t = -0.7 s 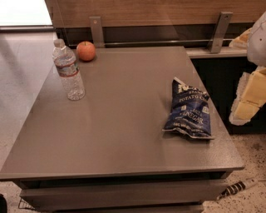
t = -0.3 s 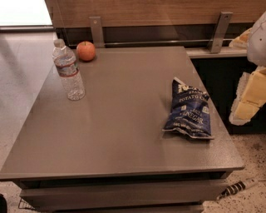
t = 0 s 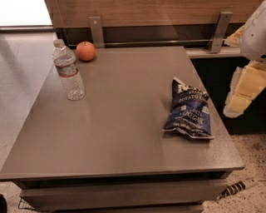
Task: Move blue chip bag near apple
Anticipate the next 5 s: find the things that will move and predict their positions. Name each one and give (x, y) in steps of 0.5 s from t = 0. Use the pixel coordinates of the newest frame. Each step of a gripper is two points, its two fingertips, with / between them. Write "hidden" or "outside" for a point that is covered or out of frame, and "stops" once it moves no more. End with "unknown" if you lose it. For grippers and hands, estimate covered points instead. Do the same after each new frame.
blue chip bag: (190, 111) (190, 111) (190, 111) (189, 111) (189, 111) (189, 115) (190, 116) (190, 114) (191, 107) (197, 70) (191, 46)
robot gripper: (229, 114)/(226, 42) (217, 113)/(214, 51) (206, 119)/(203, 64) (196, 129)/(193, 76) (187, 136)/(185, 84) (183, 130)/(180, 95) (182, 128)/(178, 101) (182, 124)/(178, 102) (184, 116)/(180, 94) (191, 79)/(187, 59) (185, 54)/(182, 35)

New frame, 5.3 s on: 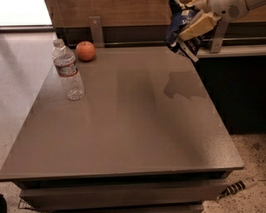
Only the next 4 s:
blue chip bag: (185, 30) (166, 24) (158, 26) (144, 27) (125, 30) (113, 34) (105, 40) stops
robot gripper: (180, 38)/(176, 20) (160, 29)/(158, 14) (152, 31)/(150, 17) (137, 32)/(136, 19) (118, 35)/(117, 23) (106, 38)/(105, 27) (98, 43)/(97, 32) stops

